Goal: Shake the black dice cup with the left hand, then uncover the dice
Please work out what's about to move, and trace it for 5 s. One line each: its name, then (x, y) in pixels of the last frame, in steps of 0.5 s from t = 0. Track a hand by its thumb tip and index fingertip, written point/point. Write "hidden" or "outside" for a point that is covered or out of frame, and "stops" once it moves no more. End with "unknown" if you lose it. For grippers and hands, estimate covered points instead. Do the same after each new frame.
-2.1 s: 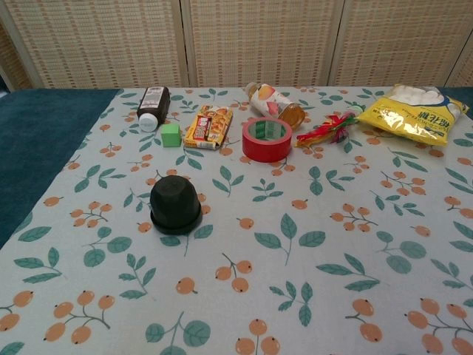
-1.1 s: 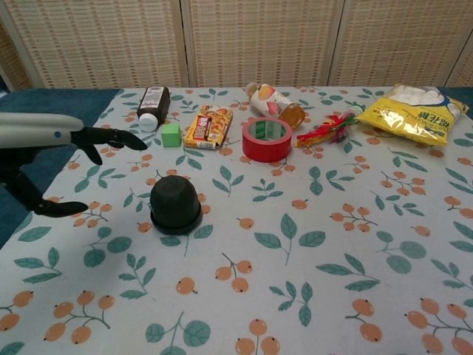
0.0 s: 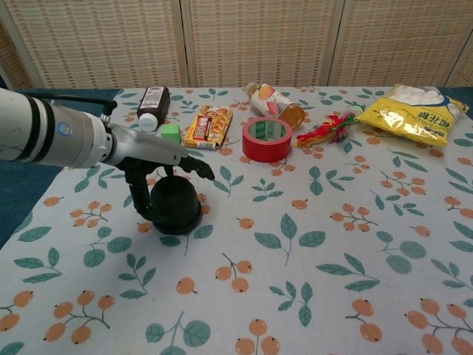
black dice cup: (175, 202) (175, 202) (175, 202) (172, 204) (168, 204) (157, 193) (136, 129) (141, 91) (145, 148) (154, 130) (159, 143)
black round dice tray: (176, 214) (176, 214) (175, 214) (173, 215) (171, 216) (163, 204) (147, 142) (156, 106) (159, 161) (169, 144) (175, 158)
left robot hand: (166, 217)/(214, 178) (160, 221)/(211, 184) (157, 226)/(205, 192) (153, 226)/(195, 198) (150, 226)/(192, 199) (141, 212)/(182, 183) (126, 154)/(166, 117) (133, 120)/(176, 77) (135, 172)/(178, 135) (145, 156)/(189, 115) (150, 169)/(195, 128)

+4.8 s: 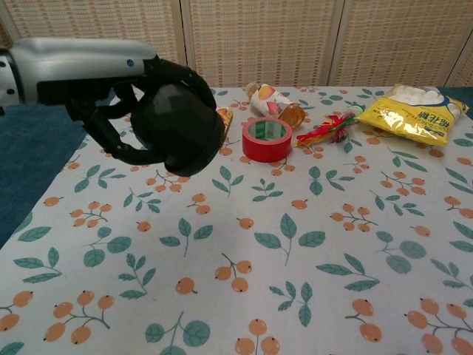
black dice cup: (174, 126) (137, 167) (118, 211) (120, 211) (125, 209) (119, 205) (123, 202) (124, 202) (124, 202) (128, 198) (124, 182)
black round dice tray: (193, 143) (148, 180) (122, 220) (126, 220) (129, 220) (124, 213) (127, 212) (128, 212) (128, 212) (131, 210) (133, 210)
left robot hand: (166, 156)/(214, 110) (126, 189)/(166, 155) (101, 229)/(141, 201) (103, 229)/(157, 188) (109, 225)/(163, 182) (102, 221)/(155, 179) (110, 220)/(162, 178) (105, 214)/(156, 170) (105, 211)/(150, 158) (107, 207)/(152, 152) (104, 191)/(148, 134)

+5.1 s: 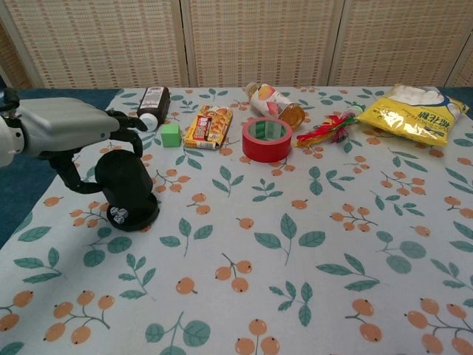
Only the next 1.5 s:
black dice cup: (123, 178) (79, 177) (77, 183) (76, 185)
left robot hand: (103, 187)/(146, 129) (58, 184)/(98, 133) (56, 185)/(98, 137) outside

